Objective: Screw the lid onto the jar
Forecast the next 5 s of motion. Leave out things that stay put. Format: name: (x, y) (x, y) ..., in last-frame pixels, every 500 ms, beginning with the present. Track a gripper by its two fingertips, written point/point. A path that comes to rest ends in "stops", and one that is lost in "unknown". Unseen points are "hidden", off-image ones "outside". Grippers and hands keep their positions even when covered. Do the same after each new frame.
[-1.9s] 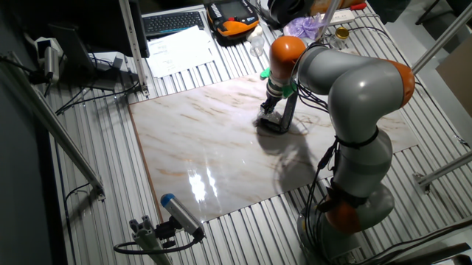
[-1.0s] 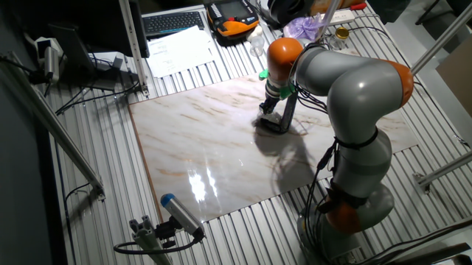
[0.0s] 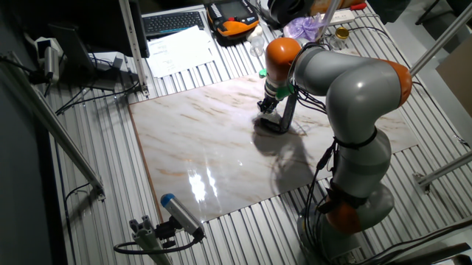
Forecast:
gripper: (263, 111)/(272, 106) (263, 110)/(272, 106) (262, 109)/(272, 107) (262, 109)/(272, 107) (261, 108)/(272, 108) (261, 108)/(272, 108) (261, 108)/(272, 109) (258, 106)/(276, 108) (261, 102)/(278, 104) (267, 102)/(277, 101) (271, 102)/(273, 102)

